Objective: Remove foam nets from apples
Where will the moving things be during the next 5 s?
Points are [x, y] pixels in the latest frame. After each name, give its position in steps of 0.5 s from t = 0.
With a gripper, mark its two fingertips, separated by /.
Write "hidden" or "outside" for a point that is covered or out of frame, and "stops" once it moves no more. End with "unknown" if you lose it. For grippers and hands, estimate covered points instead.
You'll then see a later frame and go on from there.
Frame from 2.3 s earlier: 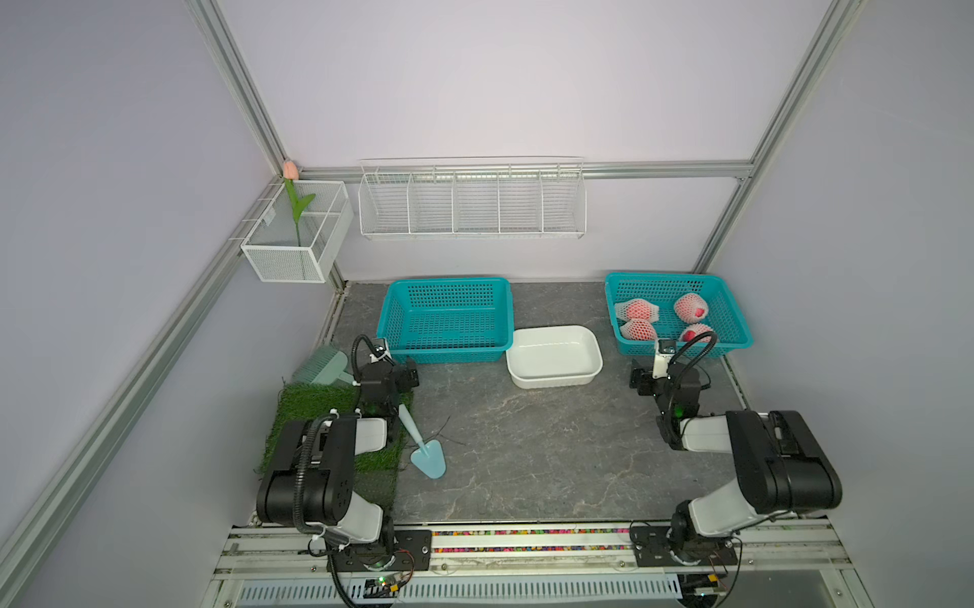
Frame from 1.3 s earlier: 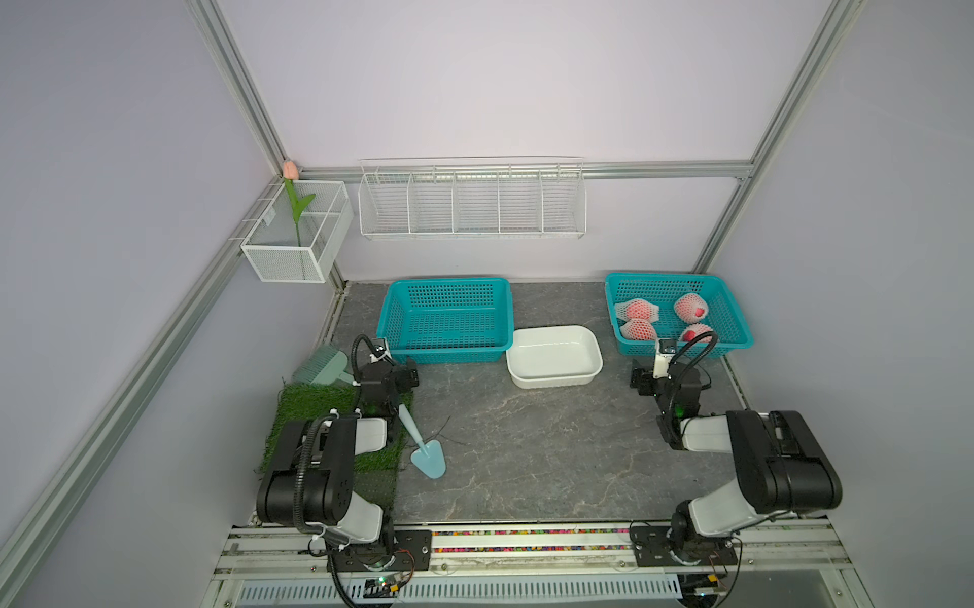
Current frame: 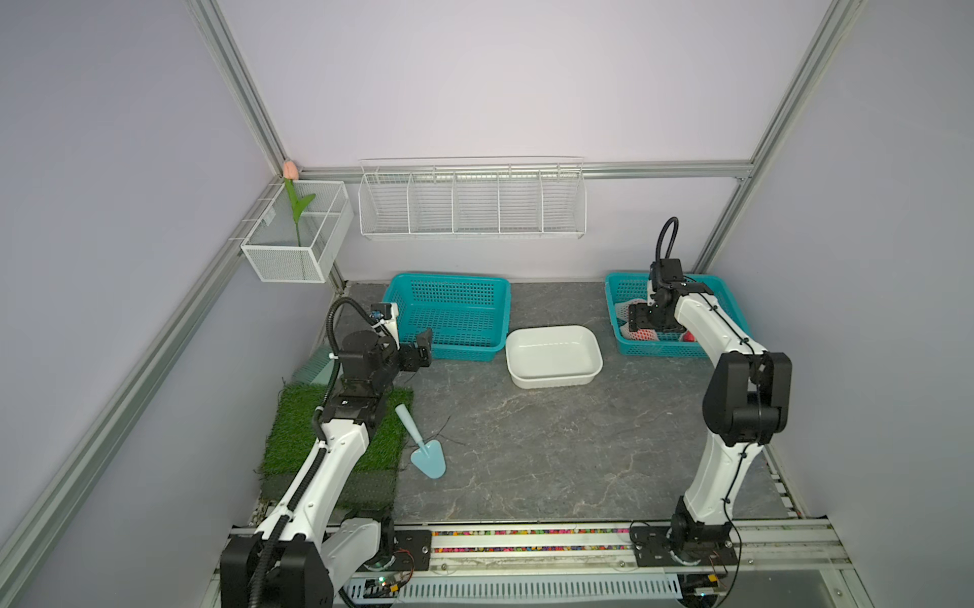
red apple: [639, 330] [639, 330] [639, 330] [640, 329] [648, 315] [616, 328] [578, 366] [566, 394] stops
white foam net: [639, 330] [639, 330] [639, 330] [640, 329] [650, 316] [618, 329] [580, 366] [568, 394] stops
robot's left gripper: [391, 331]/[429, 332] [400, 328]/[437, 329] [414, 321]/[448, 324] [416, 321]/[450, 325] [420, 319]/[455, 324] [443, 319]/[477, 328] [478, 345]/[513, 361] [501, 355]/[537, 369] [528, 359]/[562, 370] [536, 363]/[570, 375] [533, 371]/[567, 384]
robot's right gripper: [635, 325]/[668, 325] [626, 330]/[656, 326] [627, 339]/[658, 333] [625, 340]/[649, 336] [634, 319]/[660, 315] [608, 317]/[635, 309] [563, 391]/[583, 375] [552, 404]/[569, 385] [553, 411]/[572, 392] stops

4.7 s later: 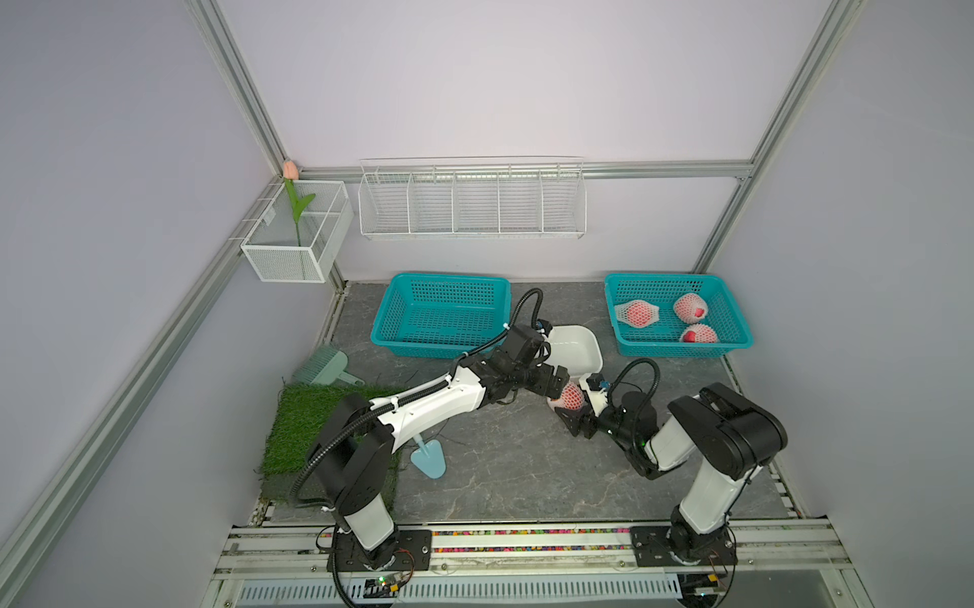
robot's left gripper: [533, 365]/[567, 378] [539, 375]/[570, 387] [540, 382]/[567, 390] [549, 396]/[568, 401] [559, 396]/[564, 397] [556, 398]/[557, 398] [549, 395]/[550, 395] [546, 388]/[547, 388] [551, 392]/[552, 392] stops
robot's right gripper: [556, 408]/[574, 391] [557, 406]/[576, 390] [557, 406]/[576, 389] [557, 406]/[576, 389] [558, 404]/[579, 387] [557, 403]/[577, 382] [555, 406]/[574, 381] [552, 408]/[570, 381] [542, 405]/[560, 377] stops

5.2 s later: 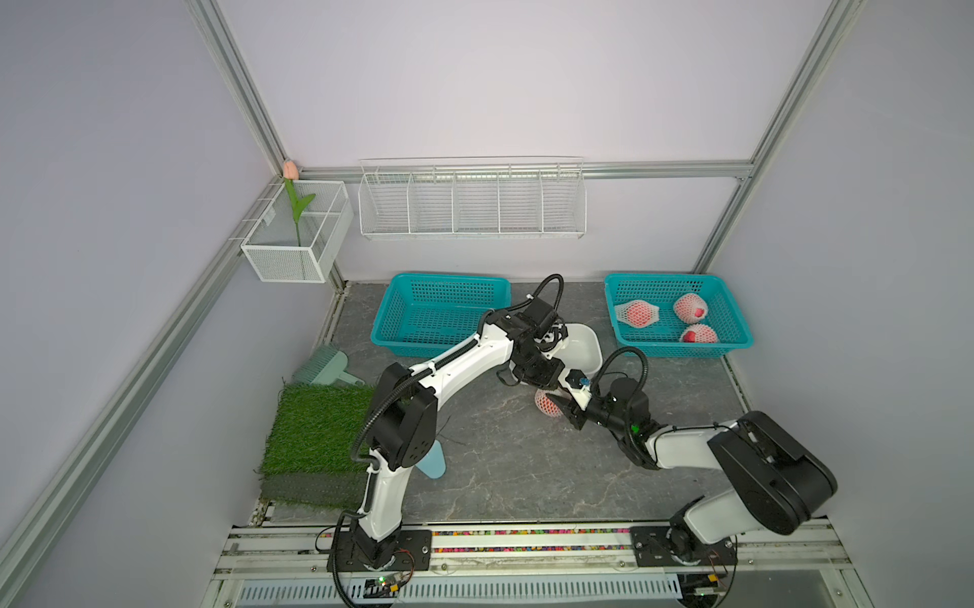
robot's left gripper: [555, 388]/[556, 389] [540, 373]/[561, 379] [521, 378]/[541, 389] [539, 375]/[557, 393] [547, 381]/[558, 394] [551, 385]/[555, 390] [553, 387]/[555, 390] [550, 380]/[553, 384] [551, 381]/[553, 385] [551, 381]/[553, 384] [547, 374]/[557, 391]
robot's right gripper: [546, 394]/[554, 383] [550, 389]/[553, 386] [553, 379]/[555, 378] [551, 374]/[553, 372] [550, 378]/[551, 376] [550, 378]/[556, 370] [553, 383]/[571, 360] [559, 395]/[575, 372] [552, 393]/[566, 372] [556, 385]/[561, 377] [556, 380]/[558, 378]

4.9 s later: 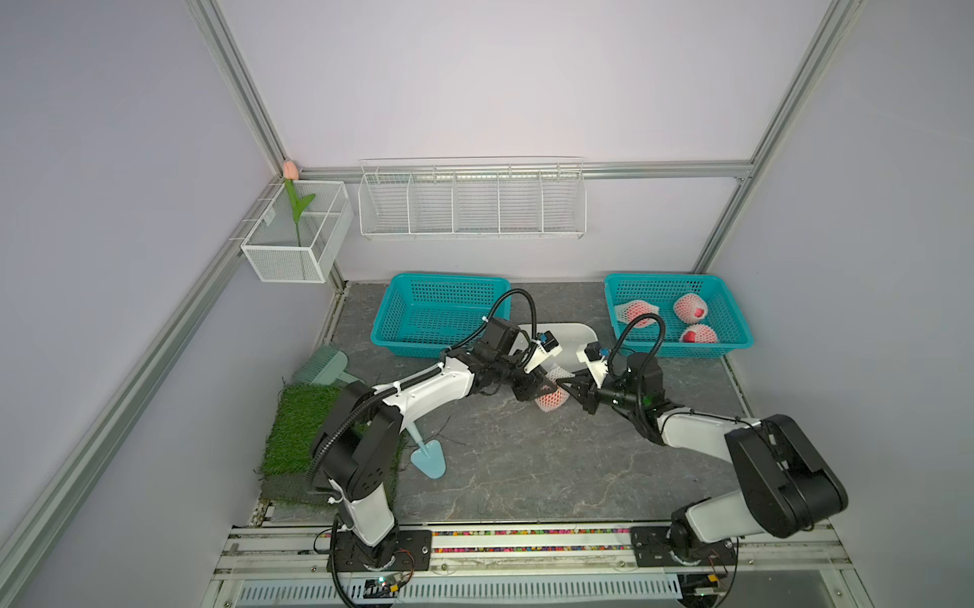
robot's right gripper: [556, 381]/[558, 378] [553, 379]/[554, 378] [553, 380]/[554, 377] [551, 380]/[567, 358] [553, 399]/[568, 376] [553, 391]/[569, 371] [552, 391]/[562, 375] [552, 387]/[555, 381] stops

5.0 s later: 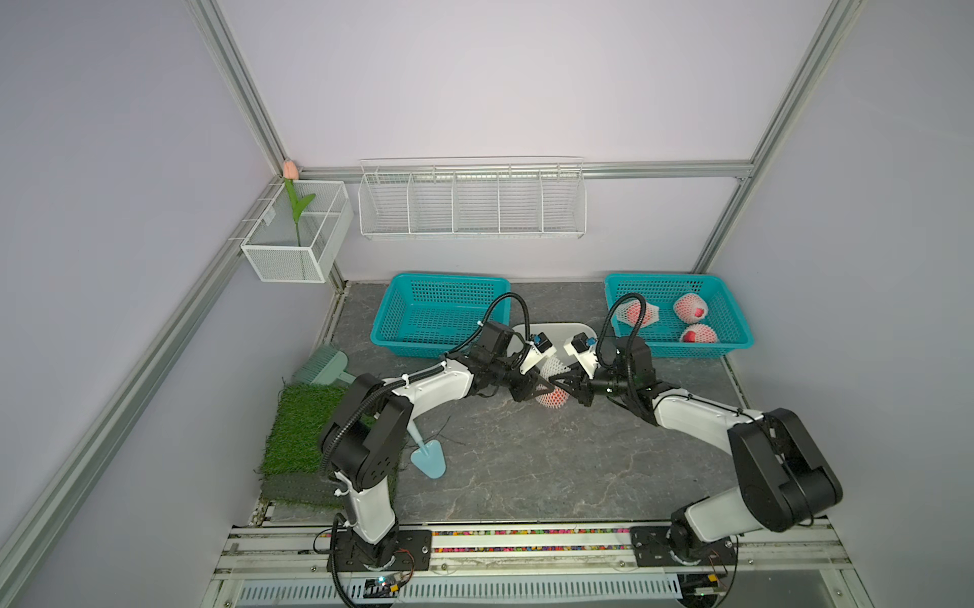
white foam net: [552, 385] [552, 384] [552, 383] [551, 381] [548, 379] [544, 357] [549, 332] [554, 342] [559, 350] stops
robot's left gripper: [547, 381]/[552, 389] [549, 383]/[551, 386] [551, 380]/[553, 383] [555, 380]/[557, 383] [550, 380]/[553, 384] [538, 368]/[543, 373] [552, 324]/[559, 327] [545, 345]/[560, 348] [527, 330]/[547, 337] [482, 323]/[506, 331] [474, 329]/[498, 338]
robot's right gripper: [549, 380]/[550, 376] [547, 391]/[559, 372] [548, 396]/[560, 378] [546, 390]/[553, 381] [546, 391]/[561, 370] [556, 394]/[574, 374] [563, 390]/[583, 370] [565, 394]/[586, 377] [557, 395]/[578, 379] [545, 404]/[568, 387] [543, 411]/[566, 393]

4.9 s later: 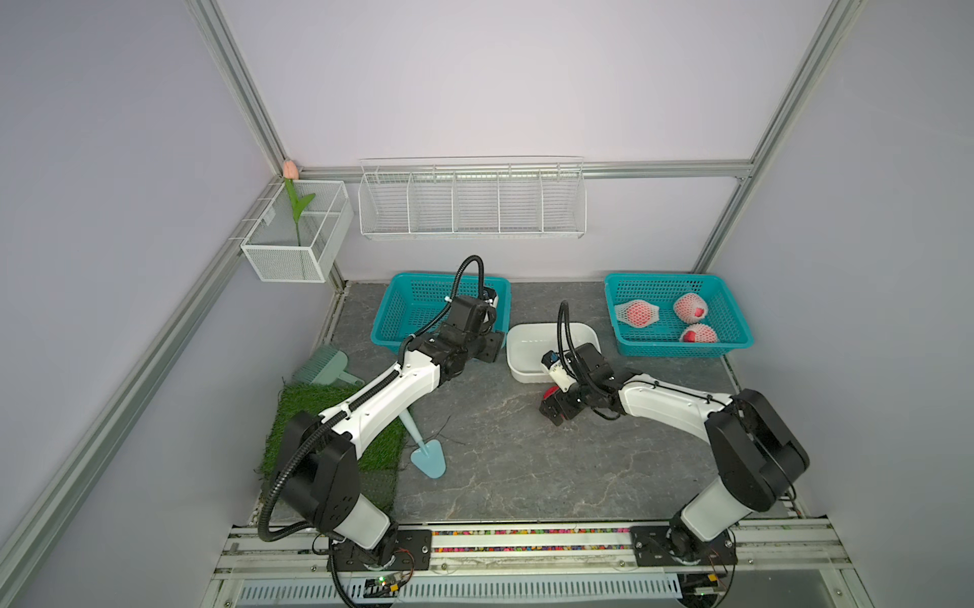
red apple: [555, 401] [552, 403] [506, 339] [474, 321] [464, 315] [443, 306] [420, 304] stops
robot's left gripper: [475, 330]/[499, 338] [465, 327]/[490, 335] [405, 321]/[433, 321] [402, 339]/[430, 338] [403, 340]/[430, 340] [414, 335]/[440, 336] [458, 329]/[481, 333] [480, 325]/[502, 330] stops
robot's right gripper: [542, 411]/[566, 391] [544, 412]/[561, 397] [503, 338]/[520, 320] [465, 332]/[479, 317] [463, 334]/[481, 313] [474, 329]/[493, 306] [572, 311]/[603, 298] [634, 311]/[666, 309] [627, 305]/[654, 297] [625, 318]/[649, 307] [629, 323]/[649, 312]

